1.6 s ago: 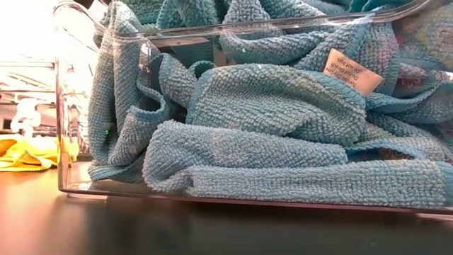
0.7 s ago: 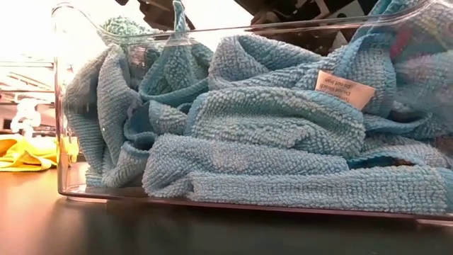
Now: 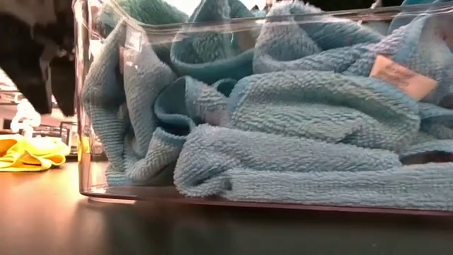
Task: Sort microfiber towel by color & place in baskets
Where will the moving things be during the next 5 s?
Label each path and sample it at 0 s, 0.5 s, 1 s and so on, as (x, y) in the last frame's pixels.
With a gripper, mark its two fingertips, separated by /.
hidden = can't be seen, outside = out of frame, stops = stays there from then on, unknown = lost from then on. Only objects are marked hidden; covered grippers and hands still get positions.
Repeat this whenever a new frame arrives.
yellow microfiber towel: (33, 153) (33, 153) (33, 153) (34, 154) (42, 154) hidden hidden hidden (95, 37) hidden hidden
teal microfiber towel: (190, 39) (192, 34) (194, 28) stops
left gripper: (44, 113)/(69, 115) (23, 140)/(40, 136) (1, 166)/(12, 157) (13, 166)/(21, 156) (26, 164)/(31, 152) outside outside outside outside outside outside

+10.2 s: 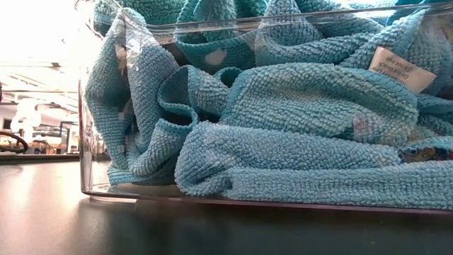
left gripper: outside outside outside outside outside (138, 60)/(145, 57) (131, 78)/(138, 73) (128, 82)/(135, 76) (129, 80)/(136, 74) (132, 78)/(139, 73) (135, 77)/(142, 71)

